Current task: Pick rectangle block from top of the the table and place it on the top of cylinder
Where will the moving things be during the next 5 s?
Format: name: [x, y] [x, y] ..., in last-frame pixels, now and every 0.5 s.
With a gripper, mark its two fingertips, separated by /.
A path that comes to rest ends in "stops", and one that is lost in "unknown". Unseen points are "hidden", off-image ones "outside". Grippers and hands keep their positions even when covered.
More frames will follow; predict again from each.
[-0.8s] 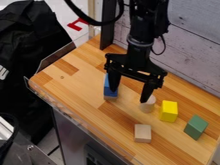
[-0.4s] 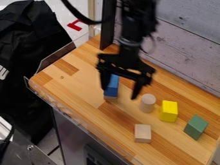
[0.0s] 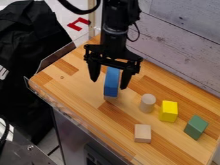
blue rectangular block: [112, 82] [112, 82] [112, 82] [112, 82] [111, 82] [124, 72] [143, 67] [154, 78] [164, 86] [170, 94] [167, 96]
black robot gripper: [94, 82]/[122, 89] [99, 79]/[127, 85] [99, 80]/[126, 84] [98, 81]/[123, 84] [102, 83]/[121, 86] [116, 76]/[134, 75] [137, 73]/[155, 67] [151, 84]/[166, 76] [162, 94]/[174, 84] [170, 102]/[179, 91] [166, 105]/[175, 94]

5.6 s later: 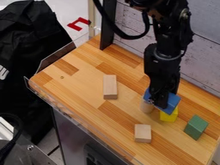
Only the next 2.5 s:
black robot gripper: [162, 108]/[170, 96] [160, 113]/[172, 97] [157, 106]/[173, 89] [156, 94]/[180, 81] [136, 86]/[165, 86] [116, 82]/[148, 93]

